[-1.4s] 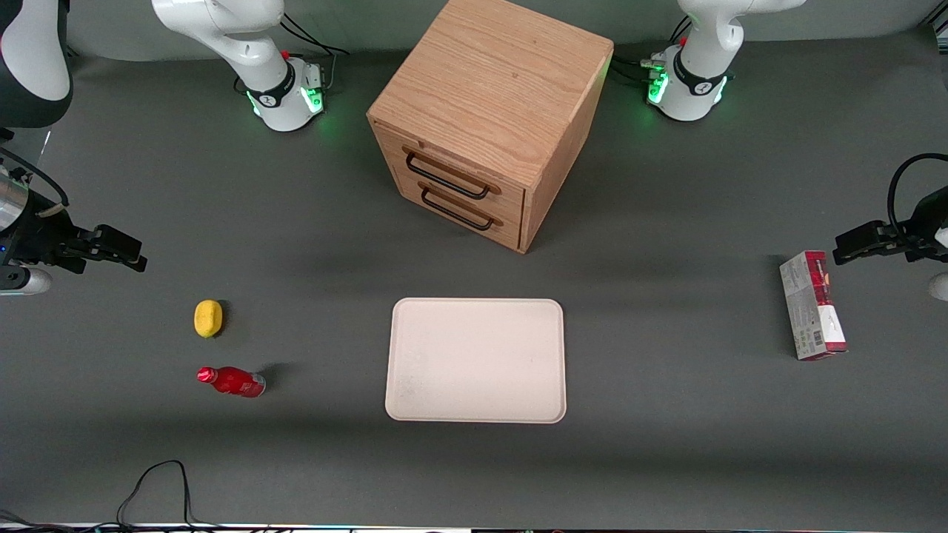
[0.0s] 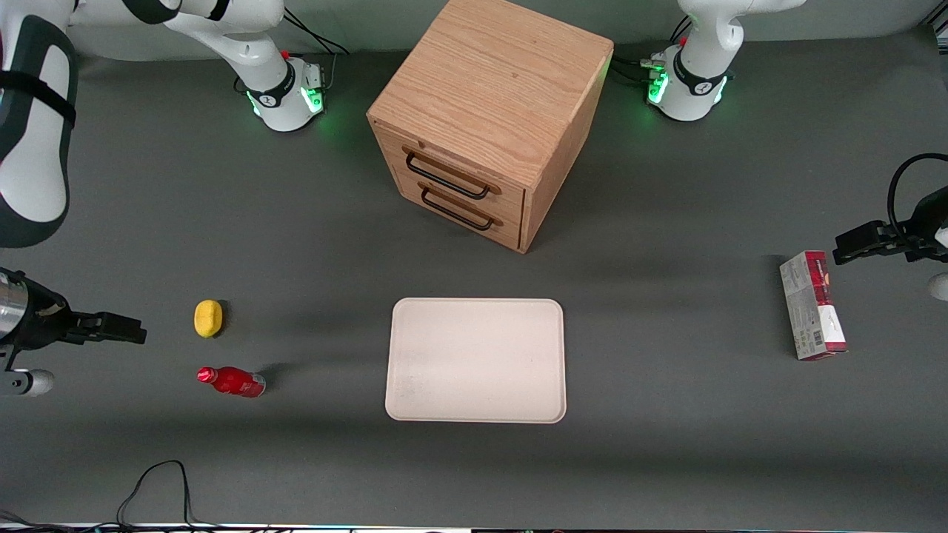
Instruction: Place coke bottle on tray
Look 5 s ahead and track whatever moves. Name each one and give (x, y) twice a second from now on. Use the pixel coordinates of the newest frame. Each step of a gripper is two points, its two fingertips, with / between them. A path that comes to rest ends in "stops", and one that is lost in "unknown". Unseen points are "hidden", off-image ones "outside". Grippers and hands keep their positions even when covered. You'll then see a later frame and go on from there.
red coke bottle: (233, 382) (233, 382) (233, 382) (233, 382) (233, 382) (233, 382) (222, 366) (198, 331) (175, 296) (340, 284) (380, 334)
gripper: (86, 337)/(142, 337) (121, 359)/(172, 358) (166, 386)/(212, 386) (192, 386)/(235, 385) (192, 381)/(235, 380) (205, 381)/(227, 380) (200, 379)/(215, 378) (122, 330)/(141, 329) (131, 288)/(152, 283) (319, 271)/(339, 262) (357, 320)/(375, 311)

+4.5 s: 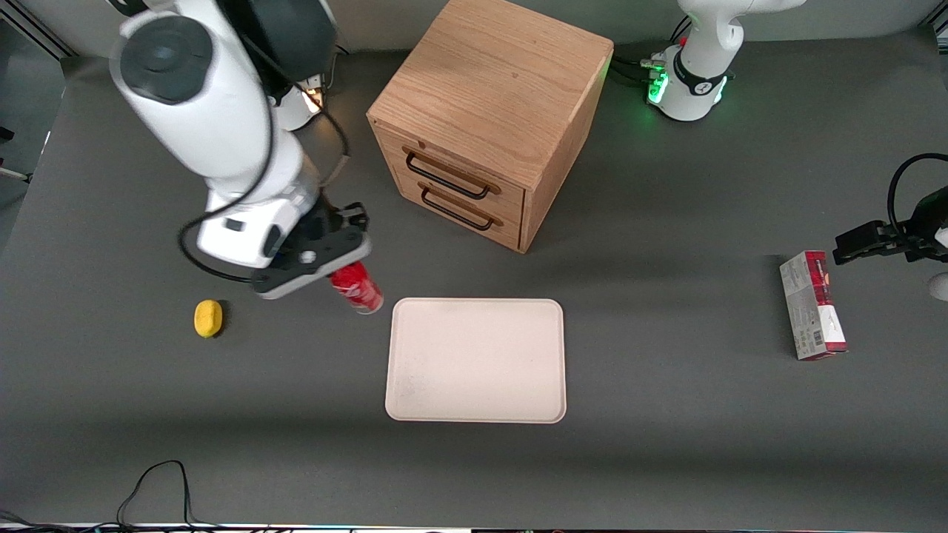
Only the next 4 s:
red coke bottle: (353, 283) (383, 338) (400, 369) stops
gripper: (326, 271)/(346, 262) (359, 326)/(377, 317) (384, 365)/(399, 358) (387, 375)/(405, 366) (349, 365)/(397, 344) (240, 306)/(301, 288) (120, 256)/(180, 250) (91, 249)/(146, 248) (93, 251)/(148, 250)

